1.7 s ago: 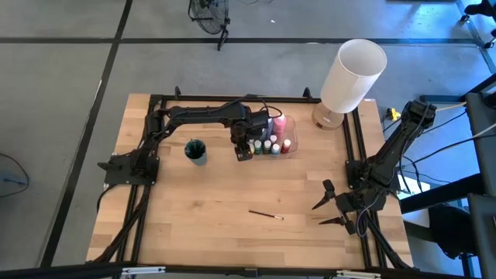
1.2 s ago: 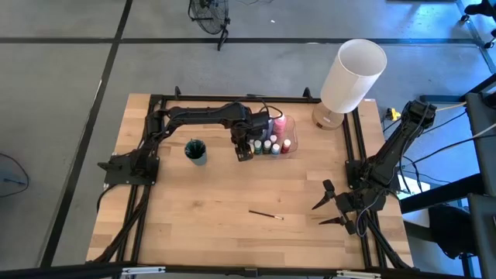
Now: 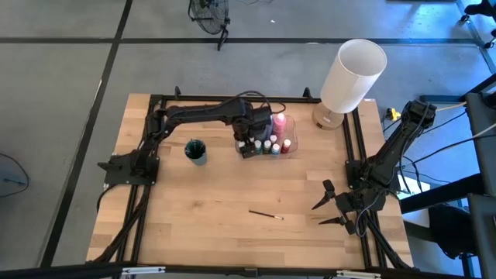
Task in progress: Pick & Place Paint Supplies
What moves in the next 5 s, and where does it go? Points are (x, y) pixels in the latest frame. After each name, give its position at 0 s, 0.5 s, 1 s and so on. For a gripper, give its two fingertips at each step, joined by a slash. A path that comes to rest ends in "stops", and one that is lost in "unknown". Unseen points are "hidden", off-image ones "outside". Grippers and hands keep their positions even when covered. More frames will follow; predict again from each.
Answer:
robot's left gripper: (244, 139)/(248, 151) (238, 143)/(242, 156) (235, 168)/(237, 183) (233, 185)/(231, 202) (230, 194)/(226, 203) (212, 172)/(212, 172) (203, 178)/(203, 178) (195, 186)/(195, 186) stops
robot's right gripper: (319, 224)/(312, 210) (319, 224)/(312, 210) (323, 229)/(315, 215) (322, 225)/(314, 211) (323, 222)/(315, 206) (319, 219)/(312, 203) (317, 219)/(311, 202) (305, 224)/(302, 208) (298, 218)/(296, 203) (291, 221)/(290, 207) (285, 224)/(285, 211)

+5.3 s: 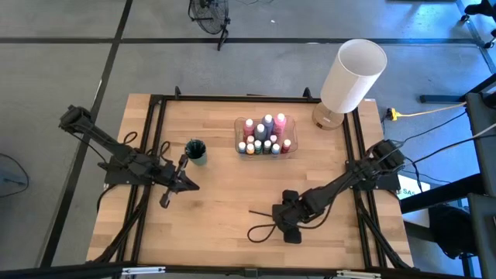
robot's left gripper: (200, 189)/(200, 189) (202, 192)/(202, 192) (202, 192)/(202, 192) (201, 195)/(201, 195) (201, 195)/(201, 195) (201, 195)/(200, 196) (200, 196)/(200, 196) (201, 196)/(200, 196) (201, 194)/(201, 194) (209, 184)/(207, 192) (217, 182)/(215, 193)
robot's right gripper: (282, 228)/(282, 215) (283, 225)/(283, 212) (281, 222)/(282, 209) (282, 220)/(282, 207) (283, 220)/(283, 207) (284, 219)/(284, 208) (285, 217)/(285, 211) (286, 216)/(286, 214) (286, 215)/(286, 215) (286, 214)/(286, 214) (281, 212)/(281, 212)

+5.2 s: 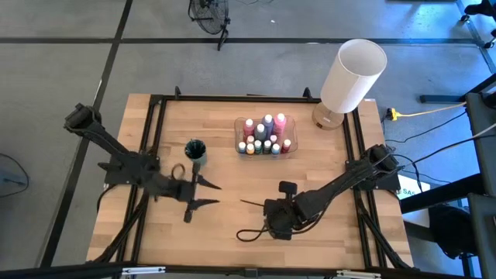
thin black paintbrush: (258, 205) (253, 200) (249, 203) (251, 190) (247, 189) stops
robot's left gripper: (221, 190)/(220, 201) (224, 193)/(225, 198) (230, 190)/(230, 193) (227, 195)/(227, 197) (232, 180)/(233, 183) (237, 177)/(237, 180) (238, 176)/(237, 179) (238, 173)/(238, 176) (238, 177)/(238, 179) stops
robot's right gripper: (277, 209)/(277, 209) (271, 206)/(271, 206) (267, 212)/(267, 212) (269, 199)/(269, 199) (265, 198)/(265, 198) stops

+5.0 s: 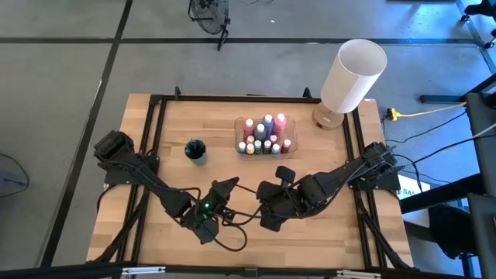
thin black paintbrush: (246, 188) (245, 189) (244, 187) (239, 182) (230, 183) (220, 200) (229, 216) (239, 223) stops
robot's left gripper: (239, 178)/(239, 178) (239, 179)/(239, 179) (239, 179)/(239, 179) (235, 174)/(235, 174) (227, 177)/(227, 177) (224, 201)/(224, 201) (231, 217)/(231, 218) (242, 224)/(242, 225) (244, 222)/(244, 222) stops
robot's right gripper: (264, 196)/(264, 196) (263, 196)/(263, 196) (262, 200)/(264, 193) (273, 205)/(277, 193) (278, 216)/(281, 204) (261, 234)/(260, 221) (252, 227)/(252, 206) (242, 230)/(242, 205) (233, 234)/(231, 211) (232, 223)/(231, 220) (233, 222)/(233, 221)

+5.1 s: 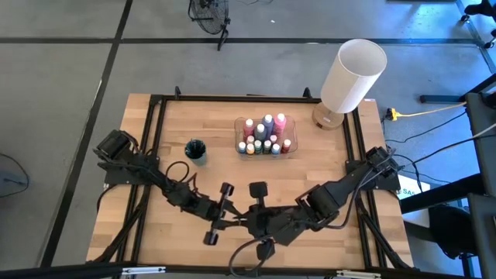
thin black paintbrush: (241, 221) (242, 218) (245, 217) (249, 209) (249, 202) (248, 200) (246, 198) (245, 197) (244, 196) (230, 186) (212, 174)
robot's left gripper: (246, 220)/(244, 226) (248, 214)/(246, 224) (249, 212)/(247, 219) (244, 207)/(243, 215) (245, 200)/(244, 211) (249, 190)/(249, 201) (250, 188)/(250, 199) (250, 190)/(250, 196) (249, 194)/(249, 195) (243, 196)/(243, 197) (217, 174)/(217, 174)
robot's right gripper: (234, 220)/(234, 219) (237, 216)/(237, 214) (240, 215)/(240, 213) (250, 205)/(251, 204) (248, 202)/(248, 200) (247, 200)/(247, 199) (245, 198)/(246, 197) (245, 198)/(245, 197) (244, 199)/(245, 197) (253, 204)/(255, 194) (284, 204)/(289, 194)

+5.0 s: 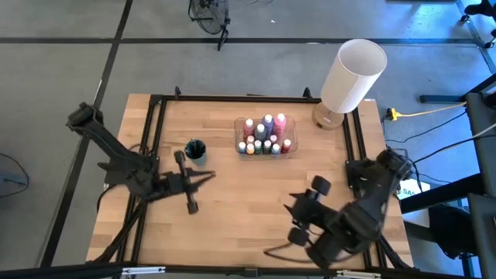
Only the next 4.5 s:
thin black paintbrush: (212, 174) (193, 144) (192, 142) (194, 144) stops
robot's left gripper: (217, 174)/(217, 174) (192, 140)/(192, 140) (190, 140)/(190, 141) (193, 142)/(194, 142) (194, 143)/(195, 145) (191, 140)/(197, 147) (198, 149)/(201, 157) (202, 152)/(202, 152) (201, 149)/(201, 149) (202, 156)/(202, 157)
robot's right gripper: (284, 204)/(289, 194) (297, 218)/(301, 207) (294, 213)/(299, 202) (294, 212)/(299, 202) (294, 213)/(299, 202) (294, 213)/(299, 203) (289, 212)/(293, 201) (312, 194)/(312, 194) (338, 169)/(338, 169) (322, 192)/(322, 192)

